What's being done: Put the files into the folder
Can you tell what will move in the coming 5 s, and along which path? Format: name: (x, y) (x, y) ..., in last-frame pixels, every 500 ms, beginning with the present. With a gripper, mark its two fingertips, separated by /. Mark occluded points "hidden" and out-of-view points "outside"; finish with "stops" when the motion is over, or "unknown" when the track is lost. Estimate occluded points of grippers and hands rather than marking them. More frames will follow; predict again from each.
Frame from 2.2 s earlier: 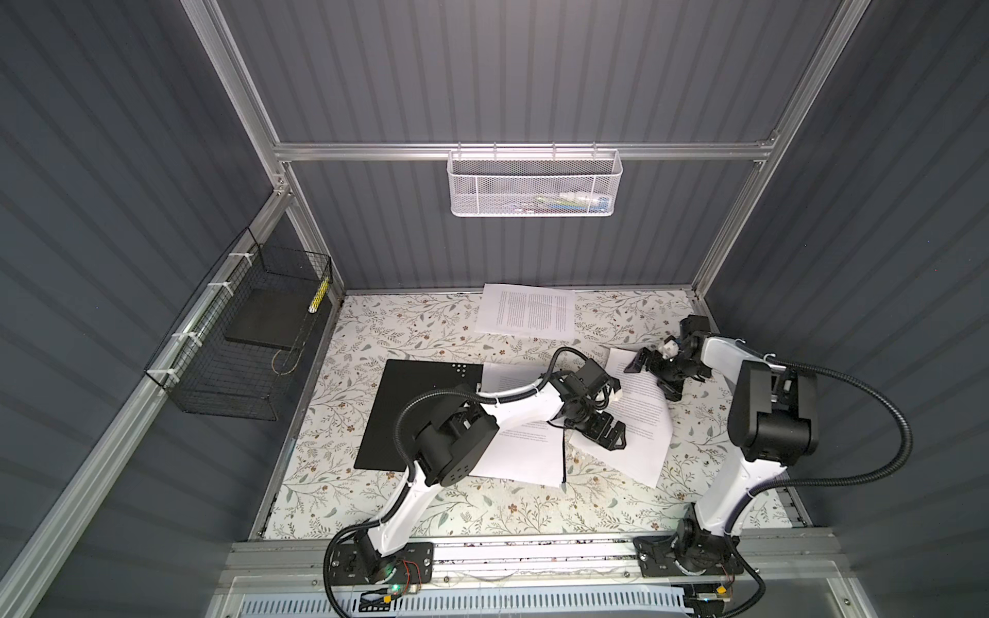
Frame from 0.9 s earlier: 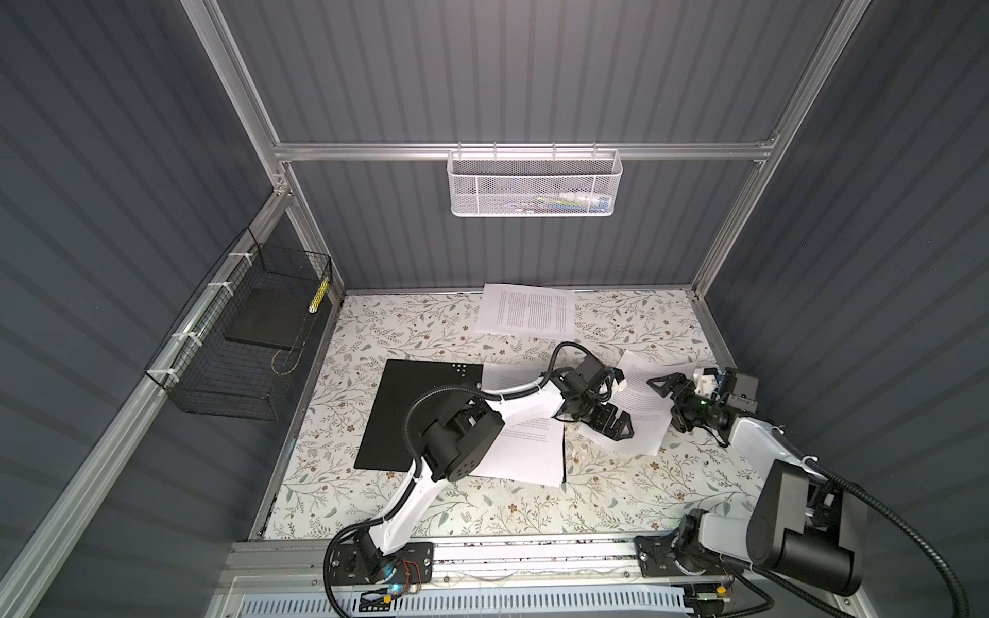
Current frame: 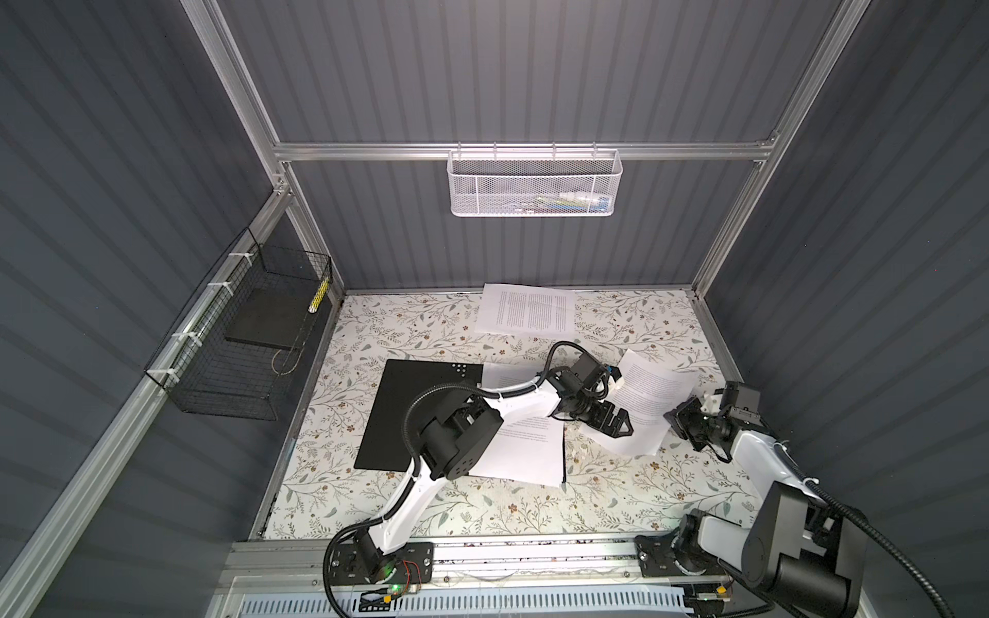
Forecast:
printed paper sheet: (641, 403) (641, 384) (640, 343) (547, 346) (542, 417) (531, 416) (522, 416) stops
robot's left gripper: (601, 419)/(630, 431) (615, 410)/(643, 416) (539, 362)/(576, 383) (448, 379)/(492, 397) (455, 383)/(497, 404) (459, 385)/(500, 406) (461, 386)/(502, 408) stops
robot's right gripper: (665, 415)/(666, 417) (672, 405)/(672, 406) (633, 337)/(634, 338) (567, 349)/(568, 349) (570, 420)/(572, 421) (559, 420)/(560, 420) (552, 417)/(553, 418) (548, 420)/(550, 421) (547, 423)/(548, 423) (544, 423)/(553, 427) (557, 406)/(581, 414)

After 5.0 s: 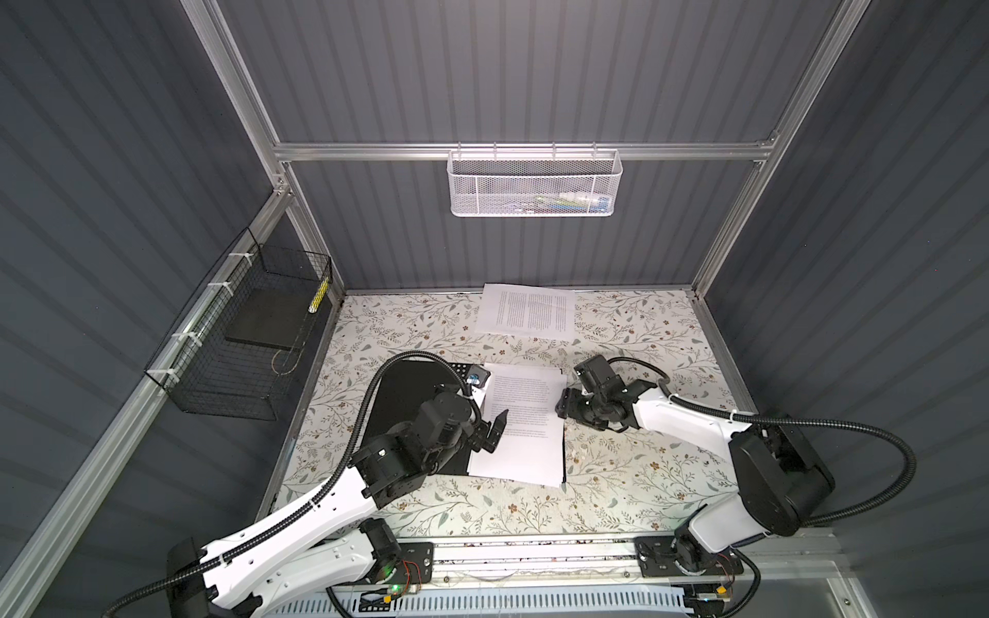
robot's right gripper: (556, 408)/(580, 416) (552, 385)/(574, 395) (545, 376)/(566, 386) (542, 375)/(563, 384) (547, 374)/(568, 384) (544, 374)/(565, 384) (541, 368)/(561, 379) (538, 368)/(558, 379) (538, 368)/(559, 379) (541, 412)/(567, 422) (533, 446)/(560, 455)

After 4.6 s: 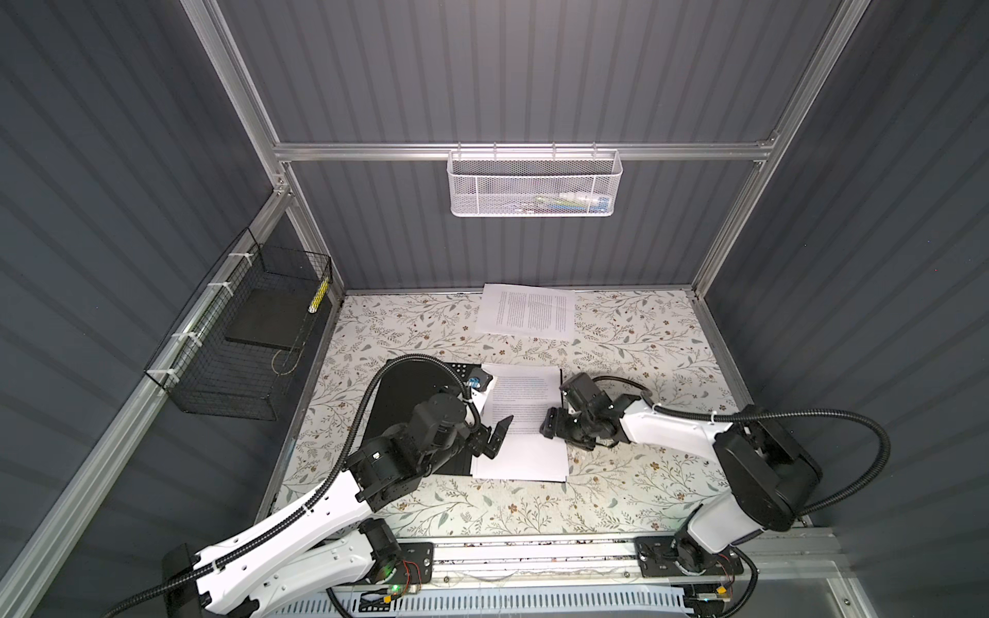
printed paper sheet: (527, 311) (527, 311) (527, 311) (527, 311) (527, 311) (527, 311) (527, 311) (530, 313) (550, 328) (573, 341) (573, 341)
robot's right gripper: (541, 429)/(567, 438) (534, 446)/(561, 455) (536, 446)/(563, 455) (531, 446)/(558, 455) (527, 445)/(554, 454) (538, 427)/(573, 439) (526, 315)/(554, 329) (537, 315)/(562, 331) (566, 334)/(591, 353) (625, 344)/(653, 368) (562, 335)/(592, 350)

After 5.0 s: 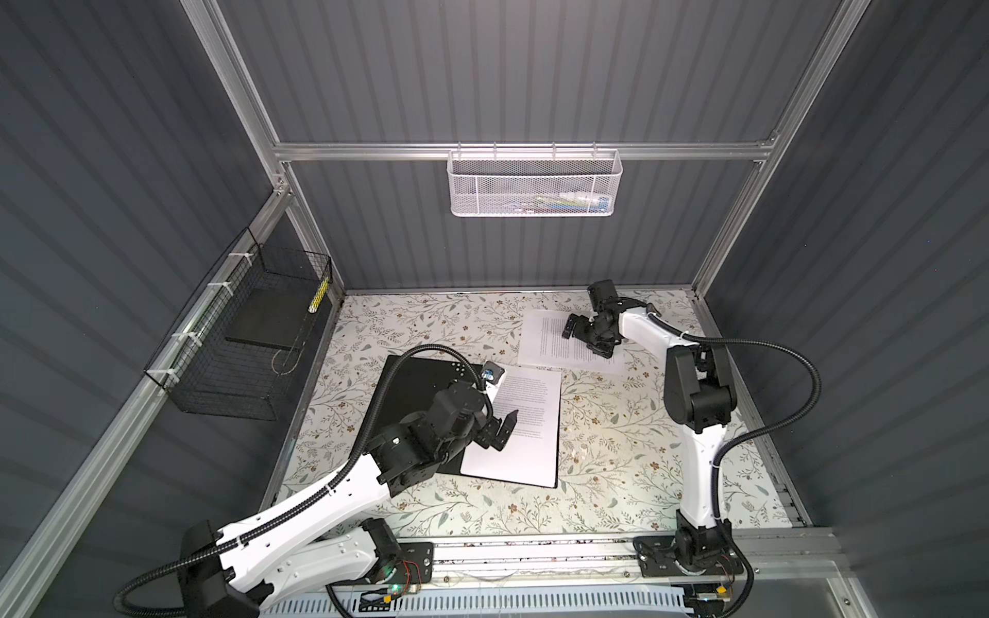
printed paper sheet: (573, 341) (601, 353) (624, 363) (629, 365) (635, 366) (637, 370) (637, 376) stops
robot's left gripper: (478, 387)/(516, 412) (477, 386)/(516, 411) (501, 378)/(538, 405) (585, 370)/(614, 388) (587, 368)/(611, 382) (589, 382)/(613, 396) (595, 406)/(620, 421) (596, 407)/(621, 422) (596, 408)/(621, 422) (598, 409)/(623, 423) (606, 414)/(630, 429)
robot's right gripper: (562, 335)/(592, 350) (577, 346)/(606, 363) (636, 371)/(663, 397) (643, 382)/(669, 410) (661, 393)/(681, 423) (671, 399)/(689, 432) (679, 385)/(697, 418) (680, 371)/(697, 403) (679, 376)/(696, 408) (665, 373)/(683, 405) (641, 371)/(657, 402)

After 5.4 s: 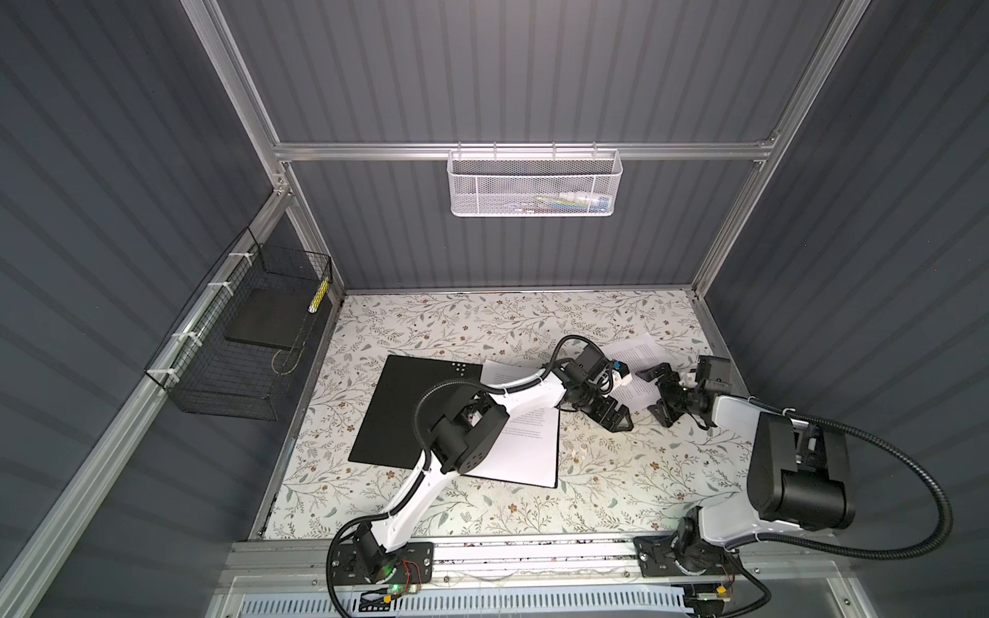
robot's left gripper: (608, 414)/(632, 429) (607, 418)/(630, 434) (608, 425)/(632, 442) (608, 425)/(632, 442) (613, 424)/(637, 441) (618, 426)/(641, 443) (620, 427)/(643, 444) (621, 427)/(643, 444) (621, 427)/(643, 444) (621, 427)/(643, 444) (625, 426)/(650, 440)
robot's right gripper: (637, 374)/(648, 406) (656, 353)/(673, 384) (668, 368)/(692, 398) (667, 372)/(691, 401) (651, 367)/(675, 395) (632, 363)/(649, 392) (627, 368)/(639, 398) (633, 374)/(646, 404) (636, 380)/(645, 404) (644, 397)/(647, 406) (647, 408)/(647, 409)

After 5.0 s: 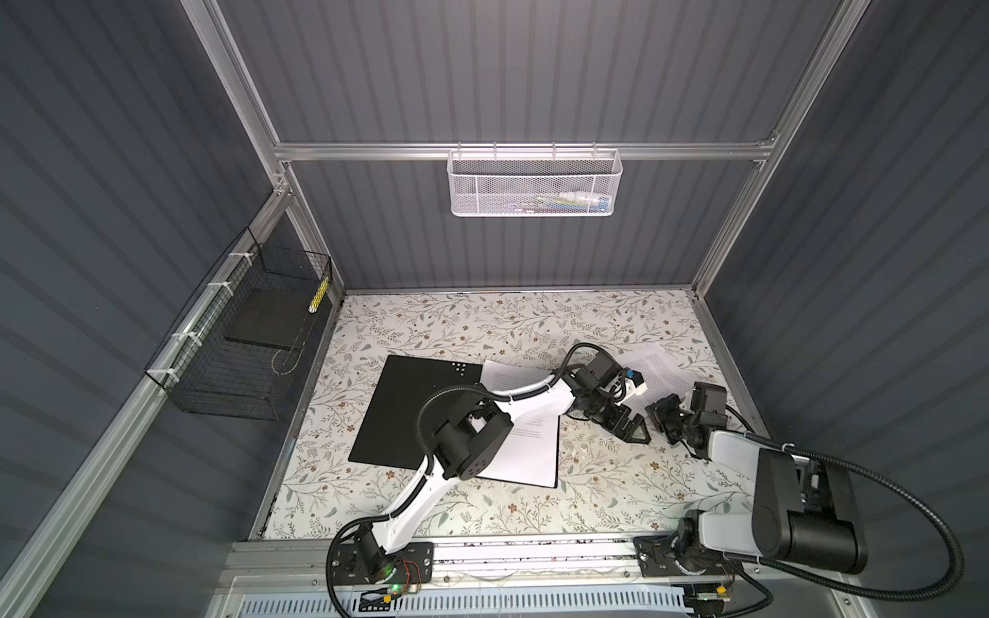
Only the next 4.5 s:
printed paper sheet: (641, 382) (621, 358) (570, 392) (527, 418) (519, 417) stops
robot's left gripper: (625, 426)/(650, 440) (548, 355)/(584, 372) (447, 378)/(490, 396) (450, 386)/(492, 405) (454, 388)/(494, 408) (458, 391)/(497, 412) (459, 391)/(498, 413) (460, 392)/(499, 413) (459, 396)/(498, 415) (436, 392)/(472, 386)
robot's right gripper: (647, 408)/(647, 409) (637, 343)/(638, 343) (549, 361)/(550, 361) (554, 418)/(555, 419) (544, 414)/(545, 414) (540, 416)/(541, 416) (539, 417)/(540, 418) (538, 419)/(539, 419) (534, 416)/(548, 420) (544, 403)/(575, 409)

